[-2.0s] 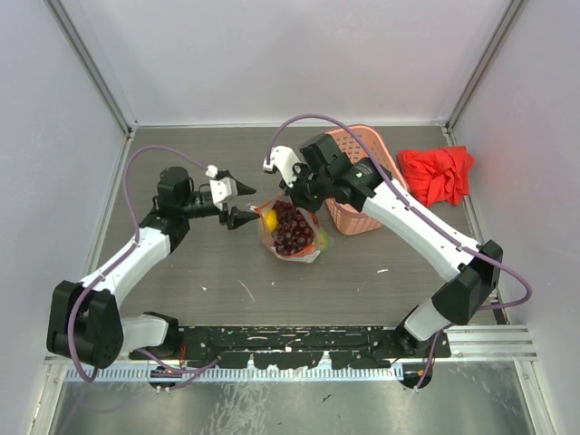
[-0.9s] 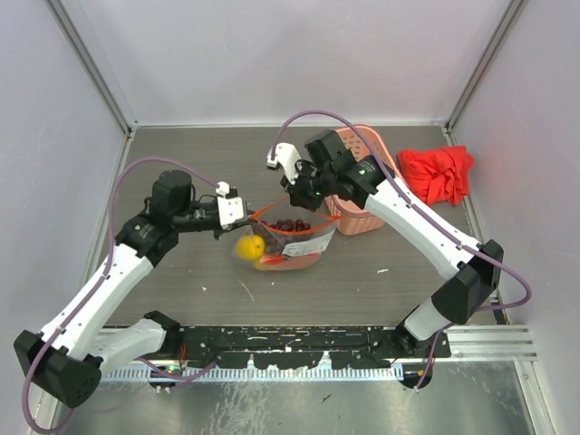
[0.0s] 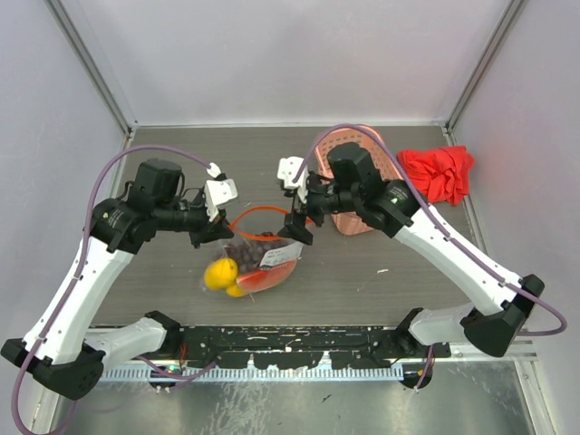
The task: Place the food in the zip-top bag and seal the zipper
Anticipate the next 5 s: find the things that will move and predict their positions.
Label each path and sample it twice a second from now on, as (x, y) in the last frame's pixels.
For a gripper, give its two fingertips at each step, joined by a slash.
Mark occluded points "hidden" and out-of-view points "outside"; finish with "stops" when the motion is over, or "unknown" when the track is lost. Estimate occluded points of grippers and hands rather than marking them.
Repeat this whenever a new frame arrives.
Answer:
clear zip-top bag of fruit with orange zipper: (256, 254) (256, 255) (256, 259) (263, 254) (285, 260) (288, 260) (287, 258) (287, 258) (287, 258) (284, 257) (280, 257)
robot's left gripper: (233, 231)/(233, 233) (232, 234)/(233, 237) (234, 234)/(235, 236) (241, 224)/(242, 229) (243, 225)/(255, 240) (249, 215)/(263, 224) (256, 209)/(265, 215) (266, 214)/(270, 219) (267, 218)/(270, 221) (269, 222)/(270, 222) (258, 216)/(259, 217)
robot's right gripper: (279, 233)/(284, 196) (268, 245)/(269, 213) (257, 234)/(257, 233) (274, 222)/(274, 222) (285, 226)/(285, 225) (284, 228)/(284, 228) (284, 231)/(284, 230) (283, 232)/(283, 231) (283, 232)/(283, 231) (284, 232)/(284, 231) (290, 230)/(290, 230)

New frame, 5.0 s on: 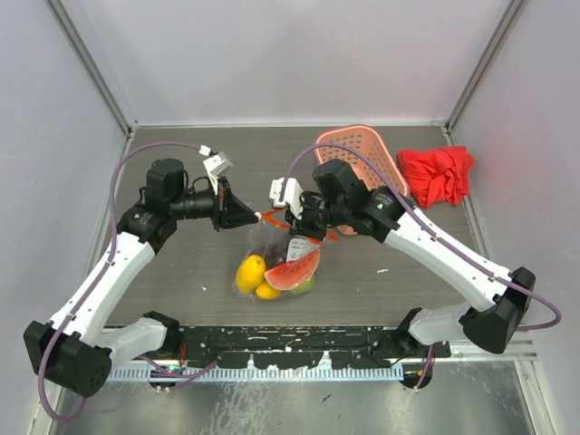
clear zip-top bag of fruit with orange zipper: (280, 256) (274, 257) (271, 257) (265, 261) (270, 256) (273, 253) (275, 253) (273, 257) (270, 261) stops
robot's left gripper: (257, 217)/(258, 218) (253, 218)/(253, 219) (252, 220)/(253, 222) (250, 224)/(251, 225) (246, 223)/(247, 233) (249, 217)/(256, 236) (261, 220)/(262, 226) (260, 230)/(260, 231) (256, 235)/(256, 236) stops
robot's right gripper: (291, 231)/(291, 230) (290, 233)/(293, 224) (279, 239)/(285, 203) (268, 235)/(268, 222) (270, 232)/(270, 231) (276, 230)/(276, 230) (275, 231)/(275, 231) (272, 233)/(273, 221) (253, 228)/(254, 213) (247, 227)/(246, 223) (249, 226)/(249, 224)

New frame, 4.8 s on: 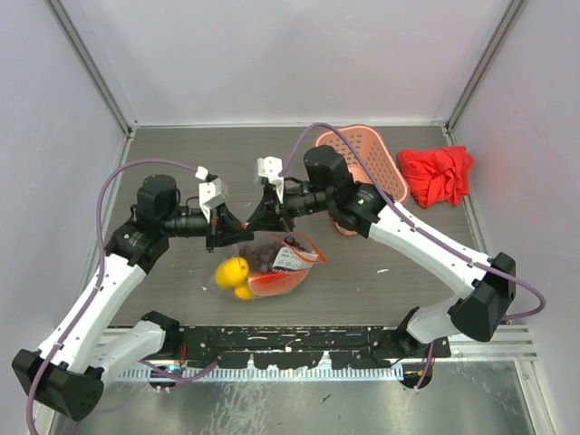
clear zip-top bag of fruit with orange zipper: (268, 263) (268, 263) (268, 261) (270, 258) (277, 259) (279, 260) (280, 261) (279, 259) (277, 252) (276, 245) (272, 235)
robot's left gripper: (254, 234)/(254, 236) (252, 233)/(253, 234) (250, 229)/(251, 230) (250, 225)/(250, 227) (252, 215)/(258, 235) (252, 206)/(256, 230) (264, 220)/(264, 237) (265, 230)/(265, 232) (256, 223)/(256, 225) (245, 214)/(246, 215) (237, 207)/(238, 208)
robot's right gripper: (247, 226)/(247, 225) (255, 227)/(255, 225) (269, 228)/(269, 226) (283, 229)/(283, 228) (282, 229)/(282, 228) (282, 231)/(282, 229) (280, 232)/(281, 231) (281, 231)/(281, 230) (291, 227)/(291, 225) (314, 222)/(315, 221) (328, 215)/(330, 214)

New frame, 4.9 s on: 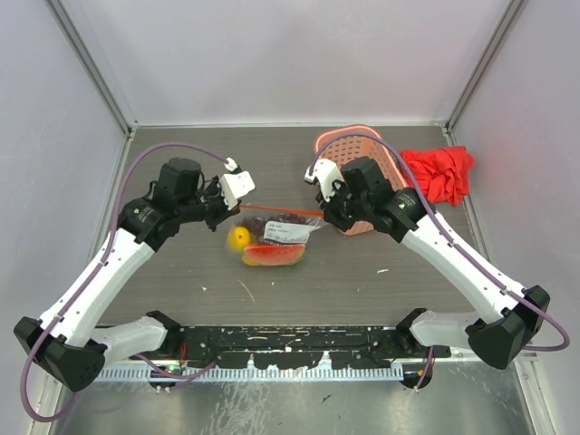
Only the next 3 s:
clear zip-top bag of fruit with orange zipper: (273, 236) (270, 231) (264, 202) (261, 222) (267, 241) (269, 260) (269, 266)
robot's left gripper: (238, 208)/(238, 209) (231, 201)/(232, 202) (222, 188)/(223, 189) (220, 222)/(222, 222) (209, 241)/(224, 249) (168, 222)/(202, 226) (143, 218)/(179, 217)
robot's right gripper: (328, 216)/(329, 215) (322, 200)/(323, 199) (311, 169)/(312, 168) (308, 213)/(309, 212) (315, 237)/(321, 232) (348, 216)/(382, 204) (421, 208)/(461, 218)

